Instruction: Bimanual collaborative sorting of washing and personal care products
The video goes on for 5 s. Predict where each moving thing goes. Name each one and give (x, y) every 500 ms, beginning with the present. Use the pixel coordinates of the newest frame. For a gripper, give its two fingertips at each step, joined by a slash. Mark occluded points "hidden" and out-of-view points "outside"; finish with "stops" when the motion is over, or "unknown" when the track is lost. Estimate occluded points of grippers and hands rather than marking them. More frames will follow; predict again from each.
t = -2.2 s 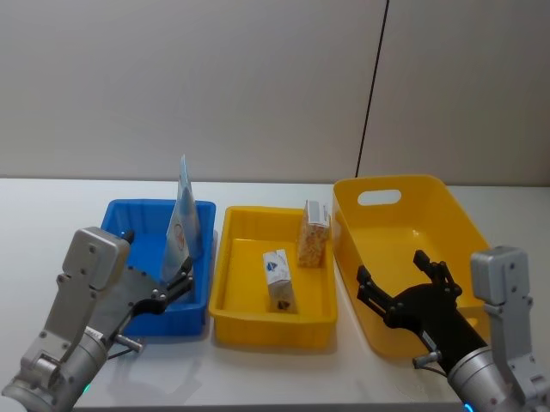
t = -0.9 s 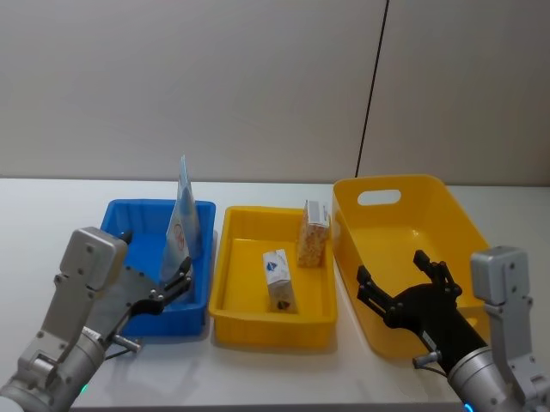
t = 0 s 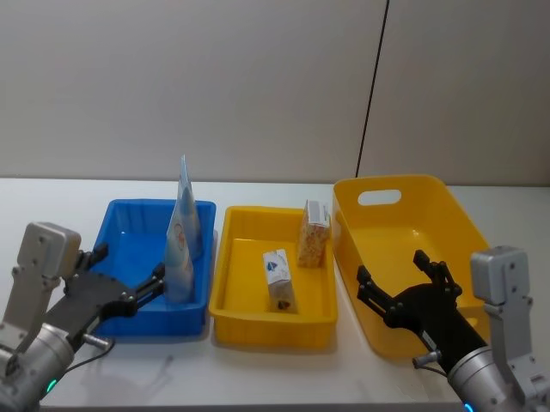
light blue and white tube: (179, 257) (179, 257) (179, 257) (179, 257) (180, 256) (176, 250) (171, 231) (182, 205) (212, 202) (236, 210) (256, 217)
robot's left gripper: (109, 246)/(162, 267) (127, 242)/(176, 261) (144, 237)/(190, 252) (157, 236)/(201, 249) (171, 238)/(197, 246) (176, 238)/(191, 242) (163, 210)/(175, 214) (175, 180)/(186, 185) (220, 181)/(230, 186) (245, 192)/(255, 197) (252, 195)/(262, 200)
robot's right gripper: (360, 269)/(416, 252) (360, 269)/(416, 252) (360, 269)/(416, 252) (360, 269)/(416, 252) (360, 269)/(416, 252) (360, 269)/(416, 252) (360, 269)/(416, 252) (360, 269)/(416, 252) (360, 269)/(416, 252) (360, 269)/(415, 252) (339, 267)/(392, 246)

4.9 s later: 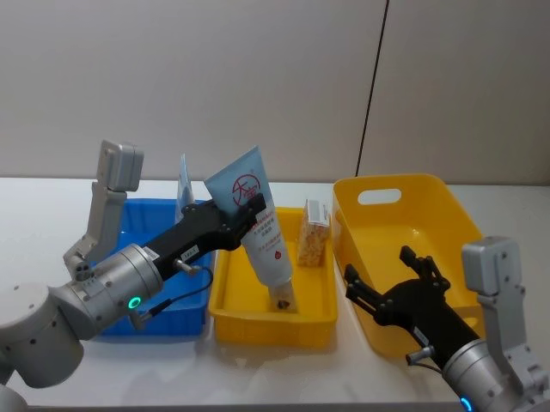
light blue and white tube: (255, 216) (257, 218) (258, 218) (258, 218) (257, 219) (254, 222) (269, 215) (298, 202) (370, 165) (462, 136) (487, 166)
robot's left gripper: (251, 195)/(261, 199) (254, 196)/(264, 201) (255, 196)/(265, 201) (255, 196)/(265, 201) (255, 196)/(265, 201) (254, 195)/(267, 201) (247, 191)/(278, 205) (242, 189)/(281, 208) stops
robot's right gripper: (346, 267)/(400, 248) (308, 265)/(359, 239) (278, 267)/(325, 236) (246, 268)/(292, 235) (241, 261)/(270, 239) (243, 257)/(262, 243) (255, 250)/(268, 241) (293, 227)/(304, 221) (364, 183)/(375, 179) (444, 154)/(456, 152) (477, 186)/(489, 185)

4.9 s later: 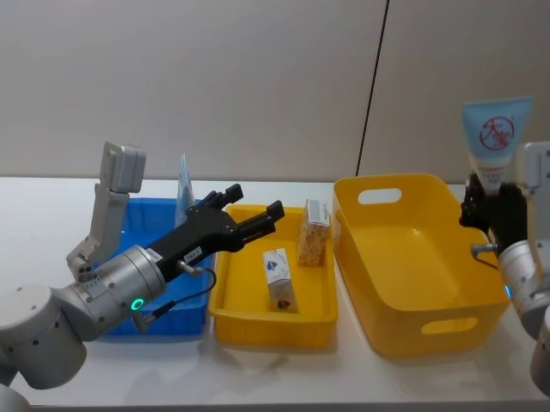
light blue and white tube: (492, 157) (471, 204) (442, 239) (389, 273) stops
robot's left gripper: (242, 189)/(282, 208) (242, 189)/(281, 208) (242, 189)/(281, 208) (242, 189)/(281, 208) (242, 189)/(281, 208) (242, 189)/(281, 208) (241, 190)/(281, 208) (217, 207)/(261, 228) (181, 224)/(230, 248) (144, 233)/(198, 260) (134, 234)/(189, 262)
robot's right gripper: (476, 176)/(489, 174) (457, 223)/(469, 222) (428, 251)/(453, 249) (410, 261)/(459, 255) (405, 251)/(458, 245) (391, 224)/(444, 216) (385, 216)/(437, 208) (374, 239)/(428, 227) (361, 267)/(416, 250) stops

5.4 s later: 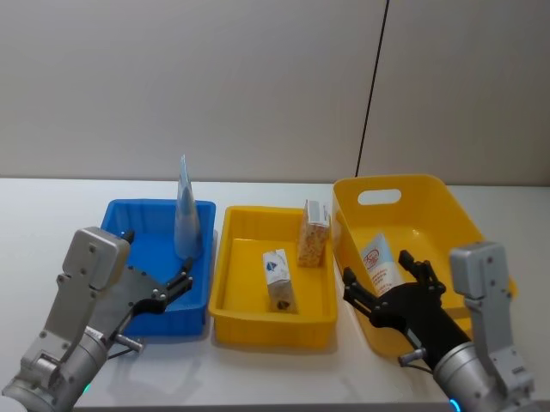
white soap box with blue logo: (279, 282) (279, 282) (279, 282) (279, 282) (279, 282) (279, 282) (279, 282) (279, 282) (280, 282) (280, 271) (290, 220)
robot's right gripper: (345, 271)/(399, 253) (307, 282)/(359, 261) (278, 287)/(328, 265) (265, 284)/(315, 263) (255, 282)/(304, 262) (255, 285)/(304, 265) (254, 286)/(302, 265) (256, 285)/(299, 266) (266, 280)/(288, 270) (270, 265)/(286, 259) (285, 206)/(303, 201)

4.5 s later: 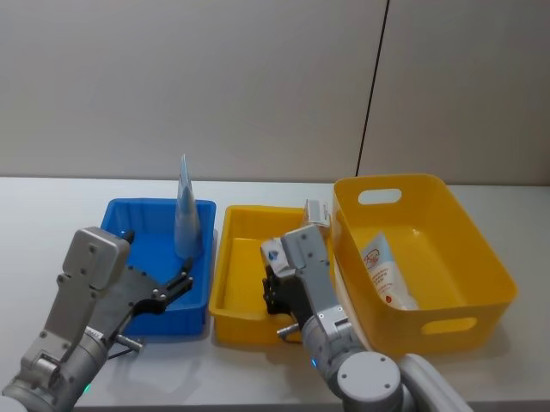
white soap box with blue logo: (280, 271) (290, 220) (349, 207) (408, 194) (453, 192) (445, 231) (442, 264) (446, 288) (450, 308) stops
robot's right gripper: (270, 265)/(286, 259) (285, 206)/(303, 201) (358, 140)/(378, 139) (438, 143)/(458, 144) (448, 185)/(468, 185) (435, 233)/(454, 233) (430, 250)/(450, 250) (417, 255)/(461, 254) (413, 243)/(468, 243) (420, 203)/(476, 207) (429, 180)/(485, 186)

